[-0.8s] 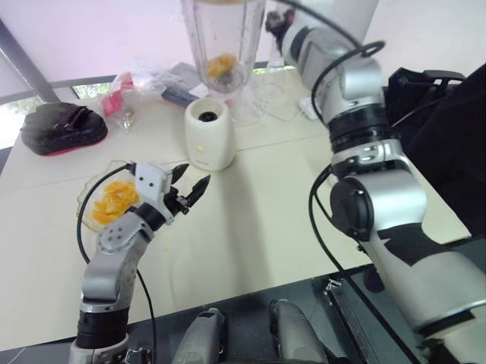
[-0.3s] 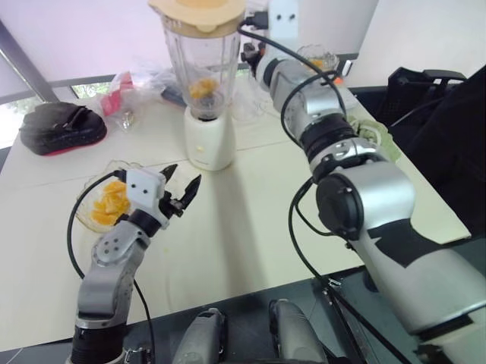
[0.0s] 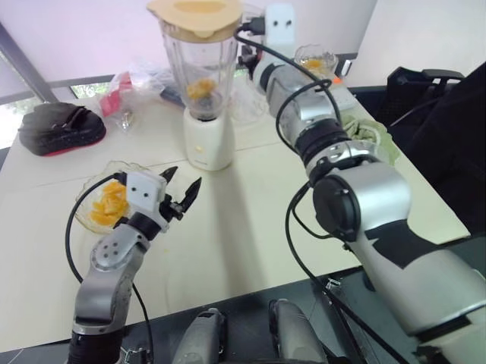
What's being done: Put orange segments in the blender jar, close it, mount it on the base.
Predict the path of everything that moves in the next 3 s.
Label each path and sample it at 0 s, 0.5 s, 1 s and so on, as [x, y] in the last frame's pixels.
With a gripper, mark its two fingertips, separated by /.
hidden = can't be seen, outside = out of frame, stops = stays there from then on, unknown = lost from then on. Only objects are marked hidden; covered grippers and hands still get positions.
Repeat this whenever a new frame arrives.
clear blender jar with yellow lid: [201, 49] [198, 52] [203, 57] [203, 59] [202, 63] stops
left gripper: [178, 166]/[202, 177] [177, 168]/[201, 179] [177, 172]/[202, 183] [178, 173]/[202, 184] [180, 173]/[204, 184] [175, 169]/[199, 180] [168, 164]/[192, 176]
right gripper: [241, 59]/[251, 53] [237, 64]/[246, 58] [241, 71]/[250, 64] [241, 74]/[250, 67] [242, 79]/[260, 68] [256, 107]/[280, 91] [270, 136]/[296, 116]

